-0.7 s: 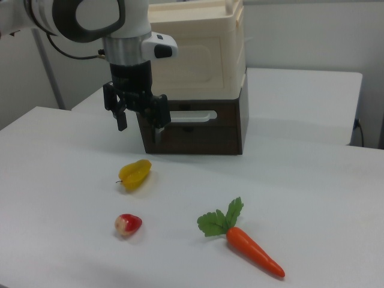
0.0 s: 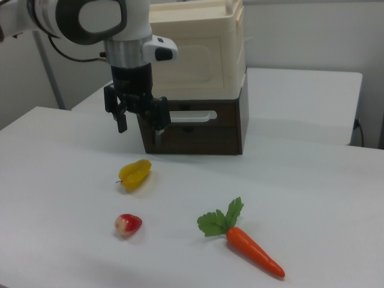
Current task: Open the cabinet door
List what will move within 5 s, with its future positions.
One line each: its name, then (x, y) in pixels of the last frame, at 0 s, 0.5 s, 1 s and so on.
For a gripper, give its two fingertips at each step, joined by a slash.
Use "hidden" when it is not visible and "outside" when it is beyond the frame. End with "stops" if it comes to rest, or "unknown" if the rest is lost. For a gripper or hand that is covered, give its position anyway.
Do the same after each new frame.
cream cabinet door with orange handle: (178, 65) (178, 65) (178, 65) (178, 65) (178, 65) (178, 65) (178, 65) (178, 66) (178, 68) (179, 70) (183, 74)
gripper: (156, 142)/(125, 131) (158, 140)/(128, 130) (154, 128)/(122, 122) (152, 100)/(123, 95) (138, 76)/(112, 73) (150, 63)/(127, 62) (147, 63)/(136, 63) (147, 64)/(141, 64) (145, 68)/(139, 68) (142, 76)/(138, 76) (142, 86)/(137, 85)

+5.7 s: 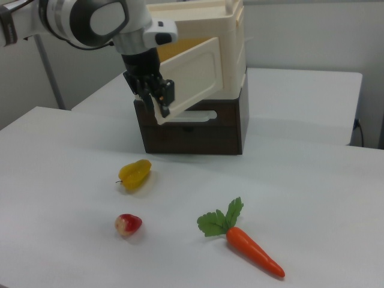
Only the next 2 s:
cream cabinet door with orange handle: (188, 79) (197, 81) (206, 83) (210, 83) (212, 83)
gripper: (165, 114)/(152, 109) (171, 127)/(146, 115) (170, 129)/(145, 117) (168, 130)/(143, 119) (168, 131)/(143, 120)

